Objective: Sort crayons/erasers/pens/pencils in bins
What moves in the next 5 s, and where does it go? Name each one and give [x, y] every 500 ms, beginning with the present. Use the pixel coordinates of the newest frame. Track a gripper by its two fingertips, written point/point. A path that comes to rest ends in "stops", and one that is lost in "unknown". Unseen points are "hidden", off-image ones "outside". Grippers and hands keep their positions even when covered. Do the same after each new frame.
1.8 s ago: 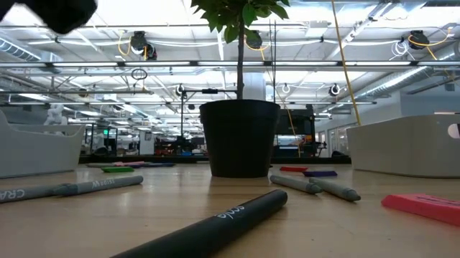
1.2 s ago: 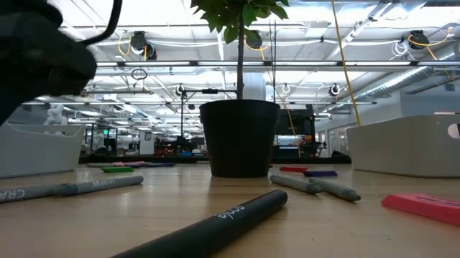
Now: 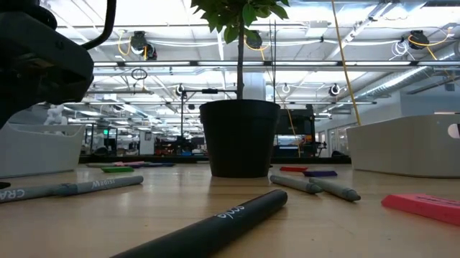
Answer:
black marker: [1, 186] [1, 186] hidden hidden hidden [9, 158] [27, 88] [14, 104] hidden hidden hidden
robot's left gripper: outside outside outside outside outside [16, 170]/[20, 169] [71, 80]/[74, 80] [25, 112]/[28, 113] [15, 121]/[26, 123] [75, 58]/[88, 47] [139, 48]/[147, 37]

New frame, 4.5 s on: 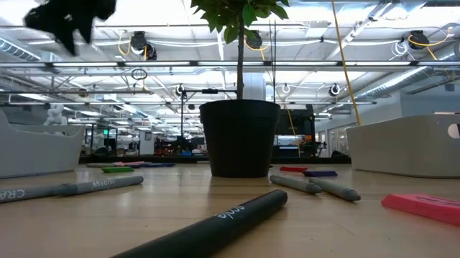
robot's left gripper: [75, 58]/[88, 47] [139, 48]/[147, 37] [191, 89]/[191, 82] [218, 126]/[216, 124] [230, 153]/[228, 153] [232, 157]/[232, 156] [224, 159]/[223, 158] [230, 158]/[224, 159] [234, 155]/[234, 155] [227, 162]/[227, 162] [219, 165]/[219, 165]

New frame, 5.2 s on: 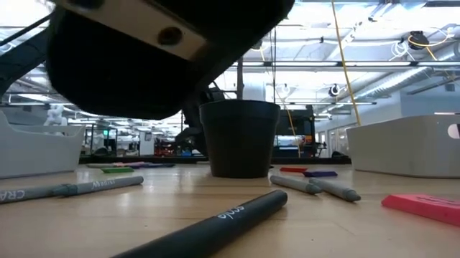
robot's left gripper: [221, 165]/[221, 165] [218, 164]/[218, 164] [211, 108]/[211, 108] [176, 37]/[176, 36] outside [148, 28]/[148, 28] [129, 123]/[138, 121] [124, 153]/[135, 153] [112, 152]/[124, 153] [122, 147]/[135, 150] [115, 164]/[129, 165]

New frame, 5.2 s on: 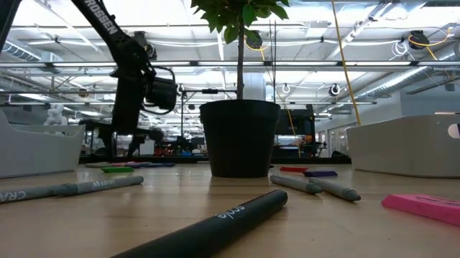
gray crayon: [99, 166] [93, 166] [89, 166] [86, 154] [83, 141] [80, 129] [69, 45] hidden hidden hidden hidden
robot's left gripper: [112, 163]/[126, 164] [71, 164]/[86, 167] [66, 170]/[82, 170] [81, 170]/[91, 170] [81, 171]/[84, 171] [95, 138]/[97, 137] [92, 45]/[93, 44] outside outside outside outside

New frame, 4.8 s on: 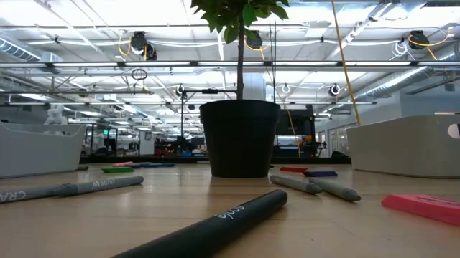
gray crayon with white lettering: [96, 186] [96, 186] [96, 186] [96, 186] [96, 186] [96, 186] [96, 186] [96, 186] [93, 185] [100, 160] [111, 92]
robot's left gripper: outside outside outside outside outside [113, 134]/[126, 127] [128, 169]/[146, 167] [121, 183]/[140, 182] [117, 197]/[121, 197] [137, 166]/[138, 166] [152, 92]/[153, 91]

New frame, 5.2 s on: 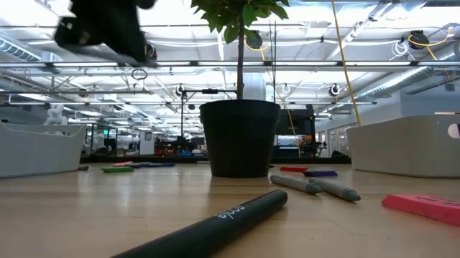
robot's left gripper: [142, 63]/[143, 62] outside outside outside outside outside outside outside outside outside outside

